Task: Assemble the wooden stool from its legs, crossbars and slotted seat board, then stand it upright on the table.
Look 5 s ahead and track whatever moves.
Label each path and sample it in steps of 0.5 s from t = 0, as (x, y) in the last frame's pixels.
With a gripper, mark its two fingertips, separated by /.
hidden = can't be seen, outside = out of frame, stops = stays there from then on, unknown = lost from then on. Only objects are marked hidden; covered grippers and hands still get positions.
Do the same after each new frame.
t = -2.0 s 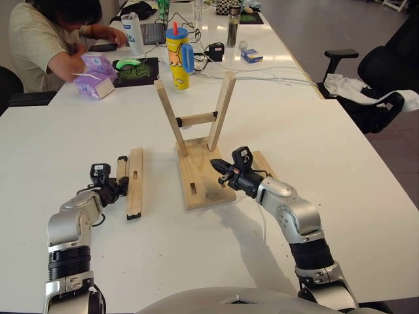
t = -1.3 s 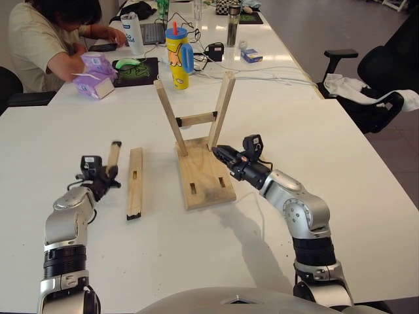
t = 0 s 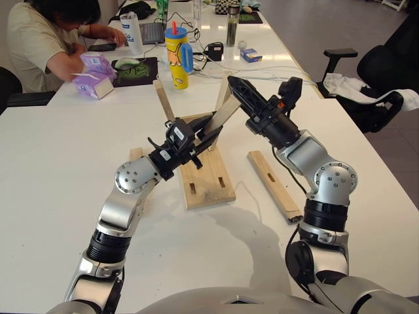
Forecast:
short wooden crossbar with black ends: (221, 114) (225, 117) (249, 133) (281, 160) (282, 165) (279, 164) stops
left gripper: (215, 112)/(223, 125) (210, 114)/(218, 127) (191, 115)/(208, 124) (175, 116)/(192, 121) (176, 117)/(194, 122) (178, 117)/(195, 121) (178, 117)/(195, 122) (177, 114)/(195, 119) (178, 113)/(195, 118) (178, 112)/(196, 117) (184, 135)/(201, 144)
right gripper: (228, 77)/(243, 80) (233, 88)/(248, 86) (256, 108)/(269, 106) (285, 137)/(297, 134) (286, 144)/(297, 141) (280, 144)/(291, 143) (275, 147)/(285, 145) (278, 109)/(289, 107) (268, 115)/(279, 113) (271, 87)/(285, 84) (269, 162)/(285, 155)

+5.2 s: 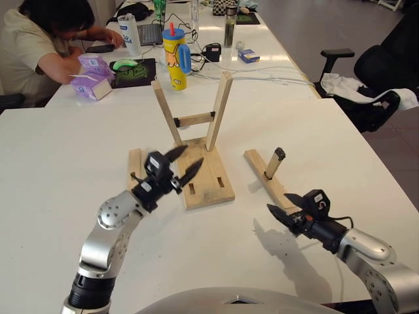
wooden stool seat with legs: (202, 154) (202, 151) (201, 148) (201, 148) (201, 148) (201, 148) (201, 148) (201, 148) (201, 148) (202, 142) (202, 142)
short wooden crossbar with black ends: (275, 164) (277, 163) (280, 155) (282, 124) (264, 125) (260, 136) (243, 138) (176, 120) (179, 120) (193, 128) (204, 137)
slotted wooden leg: (274, 184) (274, 184) (270, 175) (248, 142) (225, 150) (225, 165) (210, 167) (147, 143) (149, 139) (162, 141) (172, 147)
left gripper: (187, 146)/(204, 158) (189, 167)/(200, 181) (191, 176)/(197, 191) (193, 142)/(203, 152) (208, 140)/(212, 145) (203, 145)/(213, 150) (189, 147)/(197, 152) (130, 131)/(137, 135) (134, 125)/(144, 133) (148, 127)/(160, 138) (161, 132)/(173, 145)
right gripper: (267, 204)/(284, 194) (267, 196)/(282, 187) (263, 182)/(278, 175) (246, 154)/(261, 151) (230, 167)/(240, 160) (232, 181)/(240, 171) (232, 188)/(239, 176) (234, 198)/(240, 180) (225, 194)/(230, 175) (230, 181)/(238, 163) (209, 187)/(219, 174)

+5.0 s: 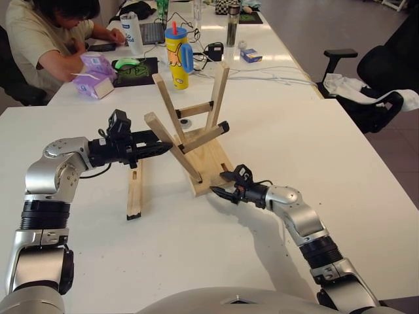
wooden stool seat with legs: (202, 142) (203, 142) (203, 142) (203, 141) (205, 141) (197, 144) (191, 147) stops
short wooden crossbar with black ends: (204, 137) (211, 144) (215, 149) (217, 150) (219, 150) (195, 155) (180, 158) stops
slotted wooden leg: (172, 147) (179, 150) (185, 154) (186, 155) (187, 155) (162, 153) (145, 151) stops
slotted wooden leg: (135, 183) (135, 183) (135, 183) (135, 183) (135, 183) (135, 183) (129, 183) (125, 183) (125, 182) (123, 182) (121, 154)
left gripper: (161, 132)/(173, 145) (172, 139)/(181, 154) (165, 149)/(178, 165) (135, 167)/(156, 176) (123, 189)/(148, 188) (126, 194)/(148, 193) (120, 194)/(137, 194) (112, 185)/(128, 184) (108, 177)/(125, 177) (114, 191)/(130, 190) (111, 162)/(128, 162)
right gripper: (209, 187)/(219, 174) (209, 186)/(220, 173) (207, 187)/(217, 174) (213, 181)/(225, 168) (230, 179)/(243, 167) (214, 198)/(224, 184) (210, 194)/(221, 181) (220, 182)/(233, 172) (226, 174)/(239, 167) (226, 175)/(239, 168) (230, 169)/(243, 162)

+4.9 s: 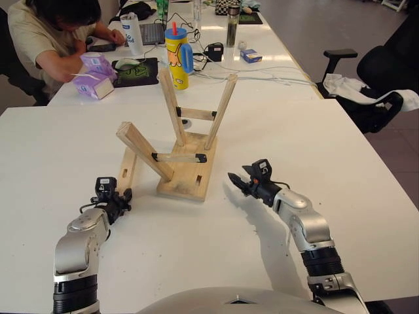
wooden stool seat with legs: (191, 147) (191, 147) (191, 147) (191, 147) (191, 147) (191, 147) (191, 146) (189, 145) (185, 142) (182, 138) (179, 135)
short wooden crossbar with black ends: (180, 158) (180, 158) (180, 158) (180, 158) (180, 158) (180, 158) (180, 158) (178, 157) (175, 153) (172, 147) (169, 143)
slotted wooden leg: (145, 151) (145, 151) (145, 151) (145, 151) (145, 151) (145, 151) (145, 151) (143, 151) (142, 149) (139, 142) (136, 138)
slotted wooden leg: (124, 181) (111, 49) (223, 63) (267, 126) (269, 154) (255, 155) (236, 151) (223, 151) (211, 149) (206, 142) (201, 138)
left gripper: (115, 189)/(130, 188) (99, 55)/(123, 54) (192, 95)/(213, 101) (224, 152)/(240, 164) (227, 172)/(240, 188) (206, 176)/(217, 187) (188, 187)/(200, 203) (188, 188)/(199, 206) (188, 184)/(200, 201) (183, 160)/(201, 176) (154, 109)/(181, 127)
right gripper: (228, 173)/(242, 166) (237, 152)/(251, 148) (260, 130)/(270, 128) (281, 125)/(279, 132) (281, 133)/(270, 133) (266, 136)/(264, 131) (235, 142)/(238, 134) (217, 148)/(220, 134) (200, 150)/(204, 135) (194, 143)/(199, 128) (190, 138)/(195, 124)

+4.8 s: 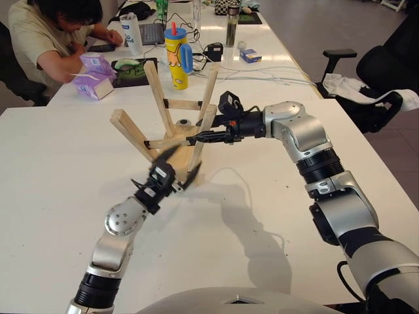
wooden stool seat with legs: (179, 135) (178, 136) (172, 136) (164, 135) (170, 140) (176, 146) (175, 145) (174, 143) (170, 140) (170, 137) (171, 136)
short wooden crossbar with black ends: (170, 143) (166, 143) (158, 145) (148, 147) (157, 153) (165, 160) (164, 158) (163, 156) (159, 154) (160, 148) (161, 146)
slotted wooden leg: (137, 139) (133, 138) (125, 139) (115, 140) (123, 147) (130, 155) (130, 153) (129, 151) (126, 149) (127, 144) (128, 141)
slotted wooden leg: (202, 138) (198, 139) (189, 142) (179, 143) (190, 148) (201, 154) (199, 152) (196, 150) (191, 147) (190, 142) (191, 140)
left gripper: (179, 145)/(201, 162) (149, 98)/(173, 117) (156, 110)/(175, 128) (103, 88)/(145, 97) (86, 117)/(121, 125) (94, 155)/(120, 160) (128, 165)/(148, 170) (162, 175)/(175, 180) (162, 178)/(173, 183) (160, 175)/(172, 179) (160, 172)/(172, 175)
right gripper: (191, 138)/(196, 124) (187, 138)/(192, 125) (178, 142)/(182, 127) (164, 145)/(170, 129) (177, 151)/(182, 134) (187, 157)/(192, 141) (185, 155)/(190, 139) (184, 153)/(188, 137) (180, 150)/(183, 135) (197, 156)/(201, 138) (221, 31)/(234, 28)

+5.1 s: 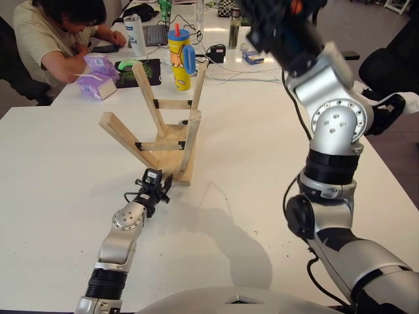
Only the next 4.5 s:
wooden stool seat with legs: (171, 135) (172, 137) (171, 136) (170, 134) (171, 137) (177, 152) (180, 156) (181, 156) (193, 144) (207, 129)
short wooden crossbar with black ends: (161, 146) (162, 148) (161, 147) (160, 145) (157, 145) (141, 148) (142, 150) (143, 150) (161, 127) (183, 97)
slotted wooden leg: (128, 140) (130, 142) (130, 141) (128, 139) (128, 143) (129, 163) (139, 168) (141, 168) (164, 137) (193, 99)
slotted wooden leg: (191, 140) (191, 142) (190, 142) (190, 141) (194, 141) (215, 149) (224, 149) (225, 149) (241, 142) (260, 133)
left gripper: (160, 171)/(172, 174) (161, 171)/(172, 174) (161, 171)/(172, 174) (162, 168)/(174, 171) (140, 169)/(153, 173) (127, 176)/(139, 180) (115, 185)/(129, 186) (114, 189)/(128, 190) (124, 167)/(137, 170) (136, 139)/(150, 145)
right gripper: (226, 0)/(241, 0) (155, 90)/(167, 82) (173, 76)/(184, 71) (212, 25)/(223, 26) (186, 111)/(194, 104) (152, 159)/(158, 147) (185, 183)/(192, 173) (231, 174)/(239, 168) (240, 172)/(247, 167) (240, 174)/(245, 168)

